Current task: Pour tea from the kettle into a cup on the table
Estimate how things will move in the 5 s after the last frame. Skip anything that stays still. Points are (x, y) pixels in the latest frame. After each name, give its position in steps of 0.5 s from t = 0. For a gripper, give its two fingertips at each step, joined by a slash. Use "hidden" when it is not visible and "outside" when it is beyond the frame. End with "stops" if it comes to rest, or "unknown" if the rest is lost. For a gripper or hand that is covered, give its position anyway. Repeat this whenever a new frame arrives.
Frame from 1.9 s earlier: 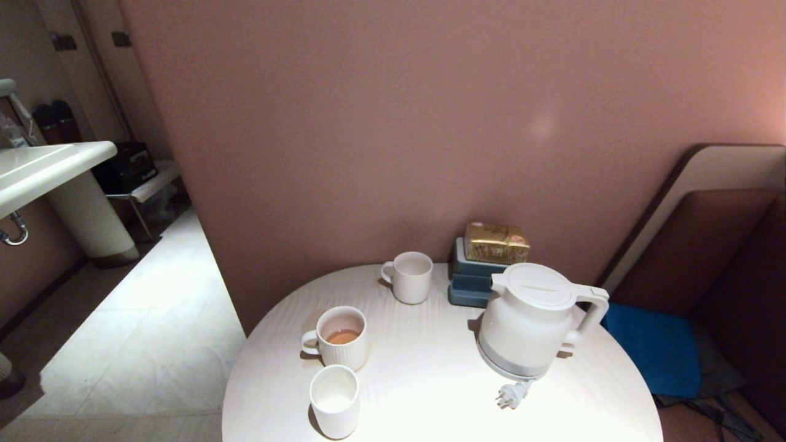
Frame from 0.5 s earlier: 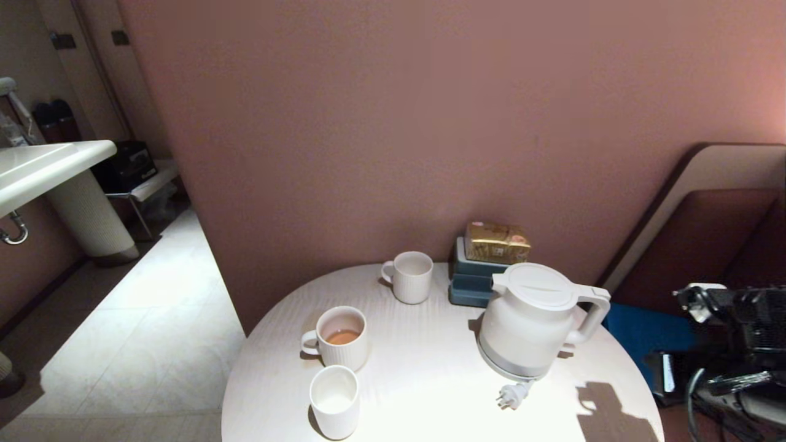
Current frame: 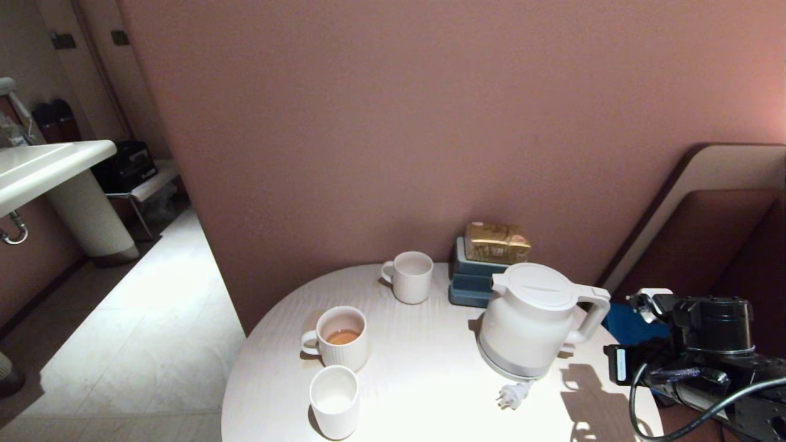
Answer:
robot's right gripper: (609, 343)/(611, 343) (587, 331)/(620, 332) (579, 321)/(627, 322) (571, 318)/(622, 319) (565, 310)/(616, 312) (565, 315)/(617, 317) (573, 306)/(627, 309) (572, 298)/(626, 301) (570, 297)/(624, 299) stops

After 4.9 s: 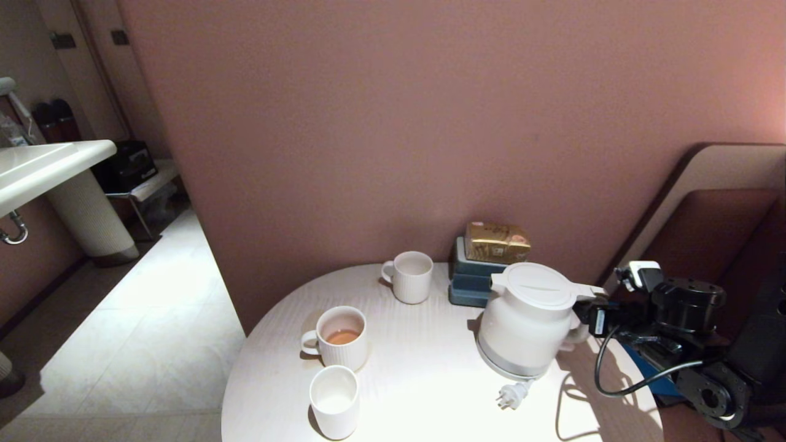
white electric kettle: (532, 319) (532, 319) (533, 319) (536, 319) (537, 318) (539, 294) (506, 289) (466, 296) (426, 304) (403, 306) (402, 309)
white power plug: (513, 394) (513, 394) (513, 394) (516, 394) (516, 394) (527, 392) stops
robot's right gripper: (575, 296)/(621, 297) (568, 298)/(619, 299) (580, 297)/(606, 298) (589, 294)/(597, 294) (588, 290)/(596, 291) (587, 260)/(596, 261) (561, 244)/(570, 244) (502, 247)/(512, 246) (469, 246)/(478, 244) (445, 246)/(454, 244) (440, 249)/(449, 246)

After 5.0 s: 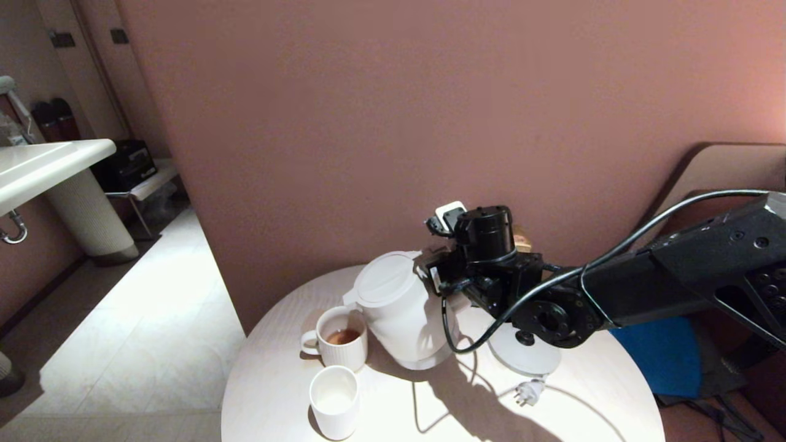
white electric kettle: (402, 309) (402, 312) (402, 310) (401, 307) (399, 306) (398, 315) (402, 334) (402, 346) (403, 357) (409, 355) (409, 350)
robot's right gripper: (440, 249)/(449, 246) (436, 250)/(445, 247) (433, 245)/(442, 240) (430, 243)/(438, 238) (429, 241)/(438, 236) (431, 249)/(440, 246) (444, 267)/(454, 264) (435, 274)/(445, 270) (438, 283)/(448, 278) (438, 276)/(447, 270) (435, 273)/(444, 266)

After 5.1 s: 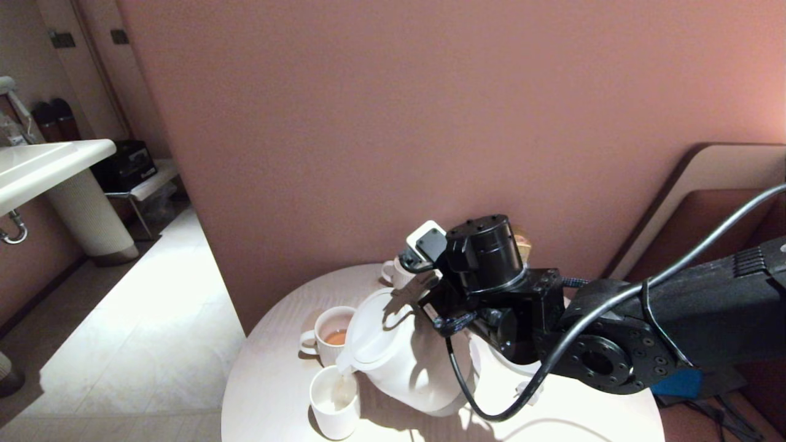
robot's right gripper: (433, 272)/(443, 265) (425, 273)/(434, 265) (423, 275)/(432, 267) (421, 278)/(429, 270) (417, 276)/(425, 268) (417, 277)/(425, 269) (417, 276)/(425, 267) (419, 274)/(426, 265) (417, 272)/(425, 263) (416, 270)/(424, 261) (422, 285)/(430, 277)

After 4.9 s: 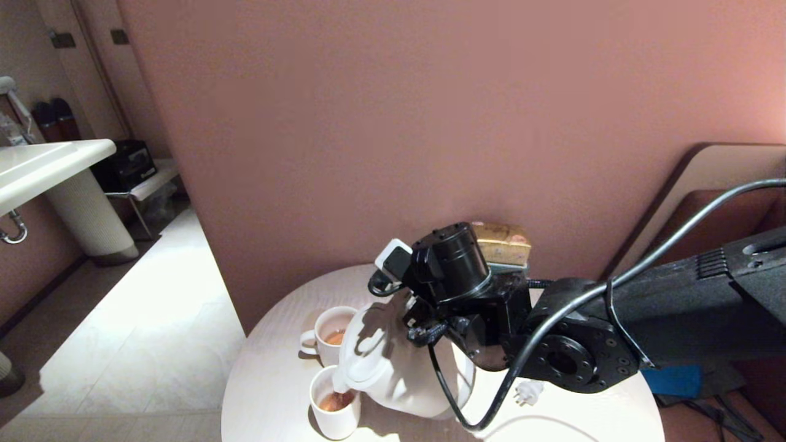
white electric kettle: (402, 354) (439, 346) (476, 338) (513, 329) (535, 309) (534, 305) (536, 304) (539, 309) stops
robot's right gripper: (420, 282)/(428, 273) (428, 287)/(437, 280) (477, 281)/(487, 277) (560, 275)/(570, 273) (577, 264)/(586, 264) (569, 271)/(576, 271) (585, 272)/(592, 272) (582, 284)/(589, 284) (578, 293)/(586, 293) (579, 295)/(586, 295) (568, 299)/(601, 298)

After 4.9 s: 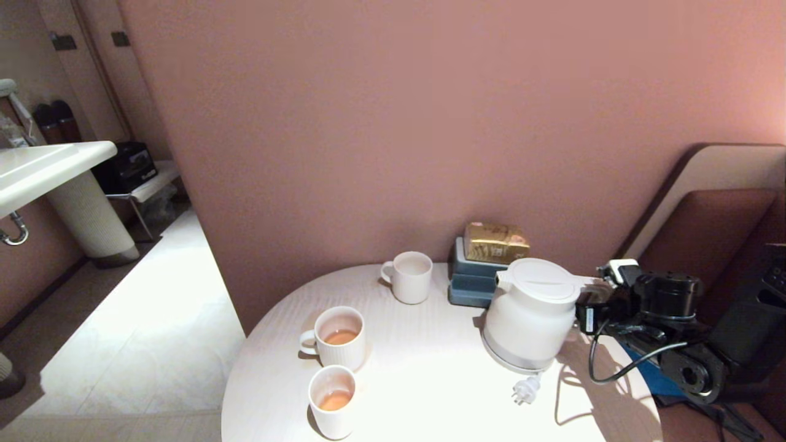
robot's right gripper: (568, 298)/(599, 297) (571, 315)/(615, 313) (588, 332)/(642, 330) (630, 334)/(697, 333) (709, 383)/(785, 373) outside outside outside outside outside outside

